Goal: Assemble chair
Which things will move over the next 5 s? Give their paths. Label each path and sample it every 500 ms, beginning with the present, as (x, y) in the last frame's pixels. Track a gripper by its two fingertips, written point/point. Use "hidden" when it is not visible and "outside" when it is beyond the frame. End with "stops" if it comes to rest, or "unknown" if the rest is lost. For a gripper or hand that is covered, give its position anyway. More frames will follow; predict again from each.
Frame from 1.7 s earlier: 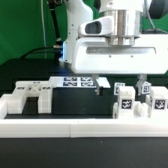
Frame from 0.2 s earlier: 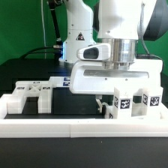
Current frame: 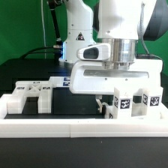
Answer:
white chair seat with two legs: (135, 106) (132, 97) (130, 93) (129, 90) (126, 93) (123, 96) (124, 97) stops
gripper: (106, 114)/(120, 114) (105, 99)/(119, 99) (101, 91)/(115, 91) (101, 90)/(115, 90) (97, 82)/(111, 82) (89, 82)/(113, 83) (87, 82)/(116, 83) (80, 87)/(110, 87) (74, 86)/(104, 86) (53, 84)/(85, 84) (35, 81)/(65, 82)

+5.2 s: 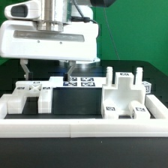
white chair backrest: (32, 96) (32, 96) (32, 96) (32, 96) (32, 96) (32, 96) (32, 96) (32, 96) (33, 95) (37, 88) (46, 75)
gripper: (32, 80)/(62, 81) (33, 84)/(61, 83) (32, 86)/(60, 85) (33, 88)/(60, 86) (31, 93)/(57, 91) (31, 98)/(57, 96) (32, 101)/(57, 100) (33, 102)/(57, 101) (41, 102)/(52, 101) (44, 93)/(56, 92) (56, 75)/(69, 75)

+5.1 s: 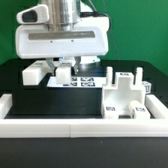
white chair backrest: (48, 72) (48, 73) (74, 60) (86, 60) (103, 57) (123, 61) (124, 61) (125, 61) stops
gripper: (58, 75)/(70, 75) (58, 76)/(70, 76) (84, 62)/(96, 62) (96, 63)/(109, 63) (114, 60)/(127, 60) (132, 64)/(145, 65) (135, 65)/(149, 65) (134, 66)/(147, 66) (135, 65)/(149, 65) stops

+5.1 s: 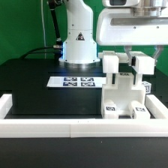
white chair seat with two legs: (124, 97) (124, 97) (124, 97) (123, 97) (122, 97) (121, 96) (121, 96) (120, 96) (118, 96) stops
white chair backrest: (126, 61) (127, 61) (127, 62) (125, 63) (124, 65) (122, 69) (122, 71) (121, 75) (120, 79) stops
gripper: (136, 65)/(149, 65) (135, 66)/(149, 65) (137, 65)/(150, 65) (134, 67)/(147, 67) (134, 68)/(147, 68) (132, 73)/(145, 73) (131, 76)/(144, 76) (131, 76)/(144, 76) (123, 76)/(151, 76) (121, 72)/(150, 73) (126, 54)/(156, 54)

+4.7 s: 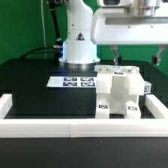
gripper: (122, 63)/(152, 63) (132, 49)/(161, 48) (131, 50)/(161, 49) (138, 56)/(165, 56) (140, 58)/(166, 59) (149, 67)/outside (148, 72)/outside (141, 73)/(165, 75) (136, 73)/(160, 75) (131, 74)/(155, 76) (135, 74)/(159, 76)

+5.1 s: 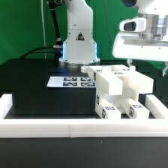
white chair seat with two legs: (121, 96) (121, 96) (121, 96) (121, 96) (119, 94) (116, 90) stops
white chair backrest: (119, 78) (119, 78) (119, 78) (118, 78) (115, 77) (108, 75) (108, 75) (108, 75) (108, 75) (111, 75) (114, 75)
gripper: (137, 74)/(160, 76) (139, 75)/(162, 77) (139, 76)/(162, 77) (140, 77)/(161, 76) (140, 80)/(160, 79) (140, 81)/(159, 79) (139, 67)/(160, 66) (135, 60)/(158, 58) (132, 59)/(156, 57) (128, 61)/(153, 60) (127, 63)/(153, 62)

